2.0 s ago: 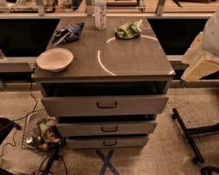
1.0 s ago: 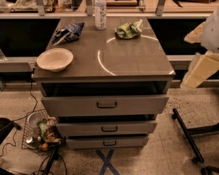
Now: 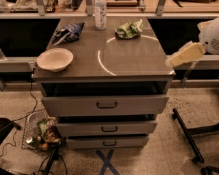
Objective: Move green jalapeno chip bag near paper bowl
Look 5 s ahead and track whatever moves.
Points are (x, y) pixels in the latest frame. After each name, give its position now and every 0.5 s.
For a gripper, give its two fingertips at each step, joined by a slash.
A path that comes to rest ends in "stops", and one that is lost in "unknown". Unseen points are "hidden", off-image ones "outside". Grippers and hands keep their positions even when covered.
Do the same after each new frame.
green jalapeno chip bag: (129, 30) (129, 30) (129, 30) (129, 30) (129, 30) (129, 30) (129, 30) (129, 30) (129, 30) (126, 31) (123, 31)
robot gripper: (167, 64)/(198, 26) (163, 48)/(202, 15) (160, 42)/(201, 11) (151, 37)/(189, 10) (135, 25)/(164, 11) (127, 22)/(151, 10) (121, 22)/(142, 11) (115, 24)/(136, 14) (109, 26)/(129, 16) (110, 29)/(126, 21) (111, 32)/(122, 25)

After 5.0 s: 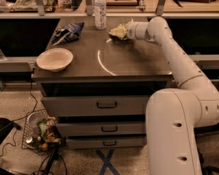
green jalapeno chip bag: (123, 31) (122, 31) (121, 31) (120, 31) (120, 31) (120, 31) (120, 31) (120, 31) (120, 31) (118, 14) (115, 1)
robot gripper: (111, 32)/(122, 25) (111, 32)/(120, 26) (112, 31)/(118, 27) (113, 31)/(117, 28) (113, 31)/(117, 28) (113, 31)/(117, 28) (113, 31)/(117, 28) (113, 31)/(117, 28) (113, 31)/(117, 28) (111, 20)/(115, 17) outside

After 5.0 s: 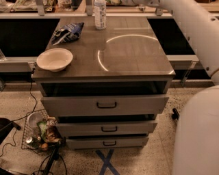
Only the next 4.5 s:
green jalapeno chip bag: (115, 1) hidden (112, 3) (106, 9) (103, 19) (101, 31) (96, 42) (94, 46) (93, 48) (96, 58)
robot gripper: outside outside outside (100, 12)/(105, 4) (96, 27)/(101, 15) (95, 39)/(98, 27) (92, 49)/(94, 38) (92, 52)/(92, 41) (90, 54)/(90, 43) (90, 59)/(89, 45)

